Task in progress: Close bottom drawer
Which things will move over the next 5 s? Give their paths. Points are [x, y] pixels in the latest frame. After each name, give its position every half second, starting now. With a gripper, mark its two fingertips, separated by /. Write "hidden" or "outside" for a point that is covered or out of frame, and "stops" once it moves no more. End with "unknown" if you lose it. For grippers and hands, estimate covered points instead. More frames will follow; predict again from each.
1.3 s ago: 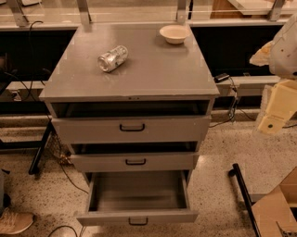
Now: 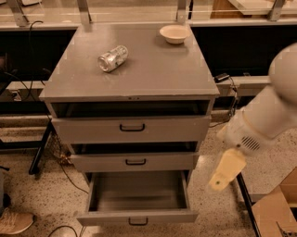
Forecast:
robot gripper with yellow fingers: [214, 192]/[208, 187] [204, 209]/[199, 205] [194, 226]/[190, 223] [186, 235]/[182, 235] [181, 235]/[177, 235] [181, 235]/[176, 235] [180, 235]/[176, 235] [180, 235]/[175, 235] [177, 235]/[173, 235] stops

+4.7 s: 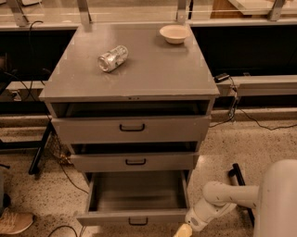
grey metal drawer with black handle: [138, 199] [138, 199] [138, 199] [138, 197] [138, 196] [138, 191] [138, 190] [137, 185] [137, 182] [138, 180] [138, 178]
robot gripper with yellow fingers: [175, 235]/[172, 235] [176, 235]/[173, 234] [179, 233]/[176, 228] [177, 228]/[173, 222] [174, 223]/[171, 217] [172, 221]/[168, 215] [168, 214]/[165, 209] [163, 211]/[160, 205] [160, 205]/[156, 200] [160, 202]/[157, 196] [160, 198]/[157, 193]

